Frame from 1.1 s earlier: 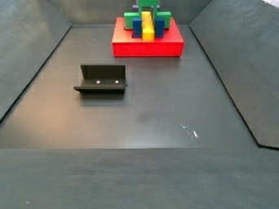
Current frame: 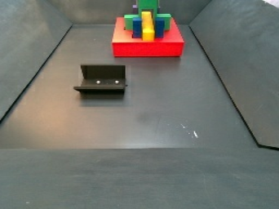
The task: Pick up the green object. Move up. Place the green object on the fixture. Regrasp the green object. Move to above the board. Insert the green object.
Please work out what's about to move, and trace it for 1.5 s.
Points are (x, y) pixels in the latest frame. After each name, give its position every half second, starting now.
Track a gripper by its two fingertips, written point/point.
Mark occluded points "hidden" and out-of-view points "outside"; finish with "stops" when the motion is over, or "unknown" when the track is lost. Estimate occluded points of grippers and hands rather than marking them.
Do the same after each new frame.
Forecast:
green block: (147, 16) (147, 19) (146, 22) (146, 25)
gripper: (141, 5)/(152, 5) (139, 6)/(150, 6) (139, 14)/(149, 14) (139, 18)/(149, 18)

